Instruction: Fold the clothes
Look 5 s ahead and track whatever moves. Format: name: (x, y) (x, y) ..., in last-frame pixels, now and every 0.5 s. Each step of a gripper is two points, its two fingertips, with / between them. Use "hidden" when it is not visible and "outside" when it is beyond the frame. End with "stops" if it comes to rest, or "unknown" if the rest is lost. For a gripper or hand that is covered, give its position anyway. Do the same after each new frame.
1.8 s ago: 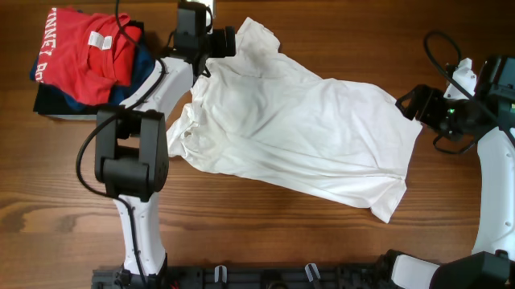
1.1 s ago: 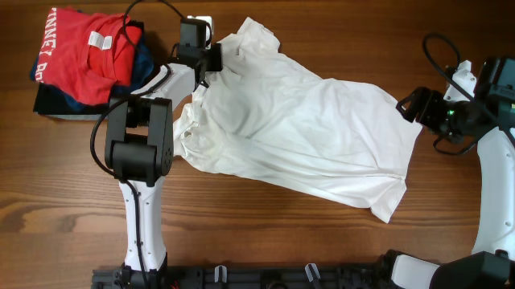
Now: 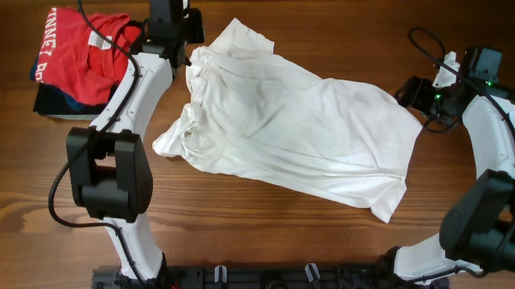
white t-shirt with black print: (290, 126) (290, 126) (290, 126) (289, 127) (288, 128) (287, 128) (287, 128) (287, 127) (288, 133) (286, 141) (279, 148)
robot's left gripper: (187, 15)/(190, 15) (194, 38)/(221, 39) (203, 56)/(214, 56) (204, 32)/(205, 32) (198, 38)/(198, 38) (196, 43)/(196, 43) (196, 48)/(196, 48) (192, 45)/(192, 45) (174, 40)/(175, 40) (174, 93)/(174, 93) (166, 119)/(177, 119)
robot's right gripper: (396, 95)/(422, 107) (395, 101)/(421, 114) (395, 101)/(421, 114) (400, 102)/(423, 113) (391, 106)/(412, 116) (388, 97)/(407, 104) (373, 105)/(390, 108) (392, 104)/(392, 104) (395, 107)/(395, 107) (387, 151)/(388, 151) (378, 159)/(394, 168)

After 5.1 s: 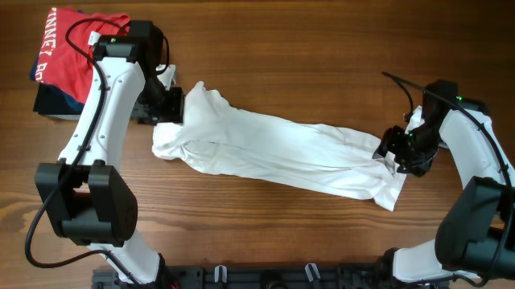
white t-shirt with black print: (278, 149) (276, 149) (274, 149) (296, 150) (287, 149) (278, 149) (270, 148) (270, 148) (276, 149) (250, 148) (250, 146)
robot's left gripper: (158, 124)/(183, 124) (152, 112)/(192, 112) (153, 106)/(193, 105) (153, 105)/(193, 104) (153, 103)/(193, 102) (153, 103)/(193, 102) (166, 108)/(204, 105) (191, 148)/(221, 146) (230, 154)/(230, 154) (201, 148)/(201, 148) (187, 136)/(188, 136)
robot's right gripper: (375, 157)/(397, 170) (367, 160)/(397, 178) (377, 178)/(377, 179) (412, 165)/(413, 166) (368, 147)/(368, 147) (297, 142)/(319, 145) (304, 133)/(338, 137) (328, 125)/(363, 130) (328, 123)/(363, 128) (309, 135)/(310, 135) (297, 154)/(297, 154)

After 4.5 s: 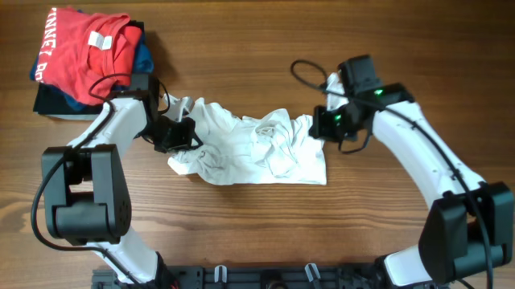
white t-shirt with black print: (250, 148) (250, 146) (249, 144) (265, 146) (273, 146) (281, 145) (286, 144) stops
robot's left gripper: (201, 148)/(201, 148) (187, 136)/(188, 136) (214, 136)/(215, 136) (264, 139)/(265, 139) (274, 134)/(275, 134) (275, 133)/(311, 142) (210, 95)/(247, 90) (202, 96)/(240, 90) (201, 97)/(239, 90) (200, 100)/(238, 93) (197, 99)/(235, 92)
robot's right gripper: (309, 135)/(310, 135) (297, 154)/(297, 154) (295, 155)/(295, 155) (295, 154)/(295, 154) (343, 69)/(343, 70) (361, 74)/(373, 81) (310, 123)/(329, 126) (285, 135)/(296, 135) (292, 124)/(302, 125) (311, 144)/(311, 144) (344, 162)/(345, 162)

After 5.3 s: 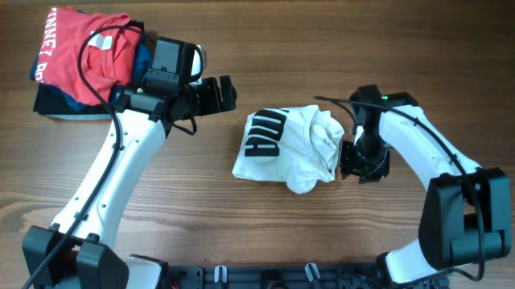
white t-shirt with black print: (289, 146) (289, 146) (289, 146) (280, 139) (225, 106) (219, 104) (213, 101) (209, 100) (206, 98) (202, 99) (198, 101)
robot's left gripper: (196, 101)/(235, 94) (202, 102)/(241, 97) (270, 130)/(272, 130) (269, 132)/(269, 132) (176, 99)/(200, 100) (200, 76)/(237, 86) (248, 112)/(279, 122) (235, 105)/(264, 115) (240, 101)/(240, 101) (219, 93)/(219, 93) (215, 74)/(215, 74)
robot's right gripper: (346, 180)/(357, 183) (325, 130)/(357, 141) (352, 115)/(379, 131) (352, 116)/(380, 131) (353, 116)/(381, 131) (353, 116)/(381, 131) (353, 116)/(381, 131) (353, 115)/(381, 129) stops

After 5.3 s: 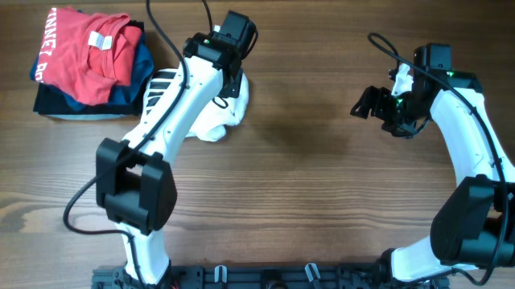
white t-shirt with black print: (196, 103) (196, 103) (195, 103) (191, 103) (190, 102) (190, 79) (158, 40) (115, 24) (79, 24) (43, 24) (45, 28)
robot's left gripper: (209, 85)/(218, 87) (208, 97)/(233, 103) (204, 106)/(228, 110) (201, 107)/(220, 108) (208, 107)/(209, 107) (201, 71)/(202, 71) (162, 6)/(163, 7) outside (33, 8)/(35, 8) (24, 19)/(25, 19) (0, 21)/(2, 21)

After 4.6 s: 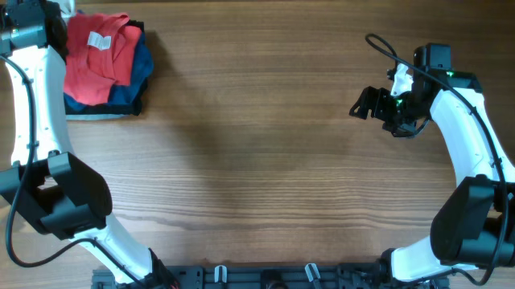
white t-shirt with black print: (36, 24) (48, 28) (68, 39) (95, 55) (97, 53) (100, 53) (101, 54) stops
robot's left gripper: (18, 15)/(19, 15) (13, 23)/(15, 23) (77, 34)/(78, 34) (100, 29)/(137, 22) (46, 14)/(92, 6) (60, 53)/(98, 44) (64, 54)/(101, 45) (70, 58)/(110, 51) (38, 20)/(89, 9) stops
robot's right gripper: (352, 112)/(383, 126) (352, 112)/(383, 126) (352, 113)/(383, 127) (352, 112)/(383, 126) (352, 112)/(383, 126) (352, 112)/(383, 126) (352, 112)/(384, 126) (387, 60)/(429, 71) (404, 54)/(452, 63) (411, 55)/(440, 87) (418, 91)/(462, 110)

